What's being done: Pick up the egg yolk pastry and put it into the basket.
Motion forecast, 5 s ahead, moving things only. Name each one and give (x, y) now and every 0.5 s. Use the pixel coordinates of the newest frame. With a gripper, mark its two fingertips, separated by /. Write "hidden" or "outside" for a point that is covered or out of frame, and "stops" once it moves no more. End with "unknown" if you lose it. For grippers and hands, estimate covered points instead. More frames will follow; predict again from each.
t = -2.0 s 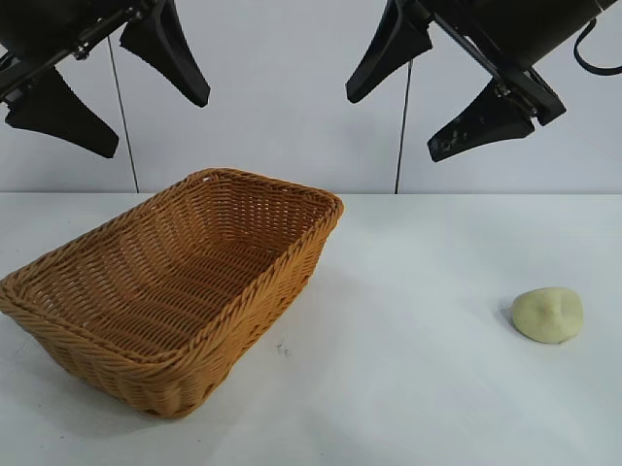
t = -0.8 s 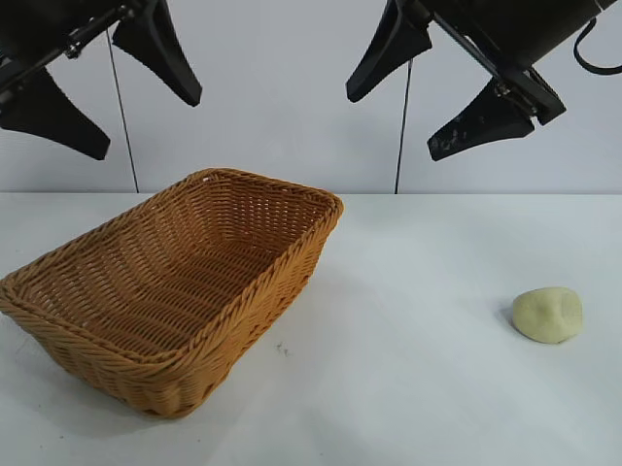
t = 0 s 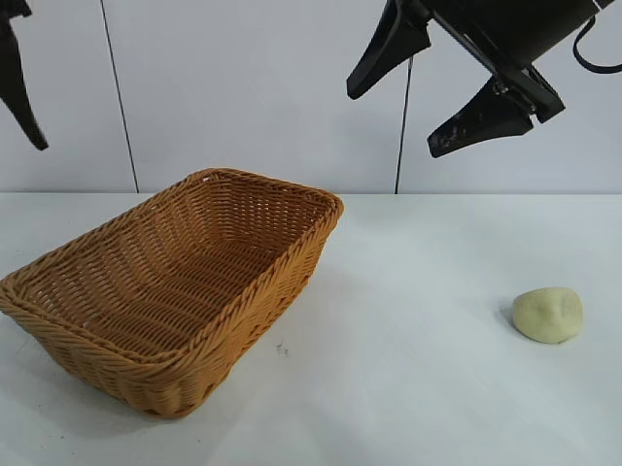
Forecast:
wicker basket: (172, 289) (172, 289) (172, 289) (173, 289) (199, 282) (236, 263) (244, 282) (248, 304) stops
left gripper: (0, 180)/(44, 149) (0, 244)/(50, 196) (2, 332)/(86, 269) (10, 397)/(98, 330) (65, 350)/(85, 324) (75, 278)/(100, 271) (82, 269)/(112, 275) (94, 275)/(126, 287) (83, 272)/(149, 277) (72, 212)/(158, 197) (34, 164)/(107, 153)

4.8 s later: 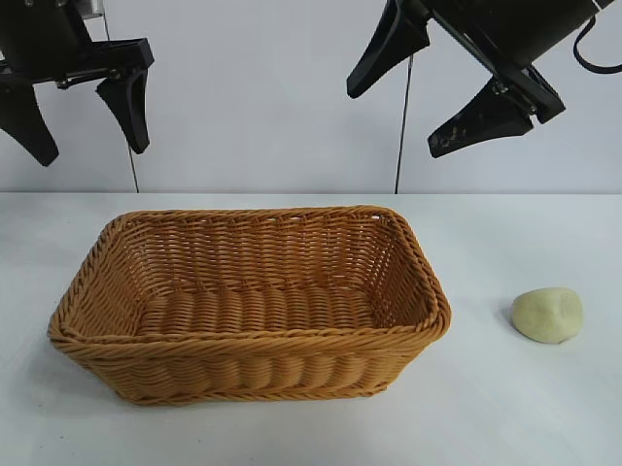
pale yellow egg yolk pastry: (547, 315) (547, 315) (547, 315) (547, 315) (547, 315) (547, 315) (547, 315) (547, 315) (547, 315) (553, 259) (548, 179)
left gripper: (49, 164)/(140, 152) (2, 165)/(37, 154) (0, 165)/(3, 153) outside outside outside outside outside outside outside outside
right gripper: (351, 96)/(432, 154) (351, 96)/(432, 154) (351, 96)/(432, 154) (351, 96)/(432, 154) (351, 96)/(432, 154) (383, 108)/(469, 147) (461, 141)/(556, 155) (498, 227)/(593, 233) (502, 307)/(587, 312) (530, 259)/(574, 253) (536, 182)/(561, 170)

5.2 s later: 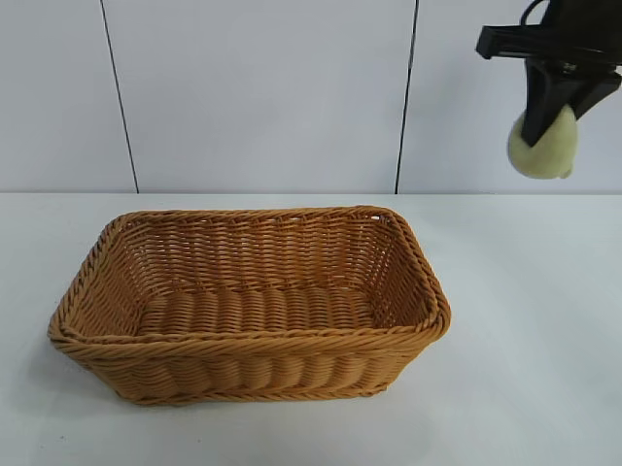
pale yellow egg yolk pastry: (542, 142) (360, 155) (282, 220) (265, 305) stops
right gripper: (530, 146)/(556, 133) (348, 160)/(371, 146) (268, 218)/(295, 205) (244, 267)/(301, 254) (290, 200)/(378, 180) (444, 153)/(531, 147) (517, 142)/(606, 142) outside outside outside outside

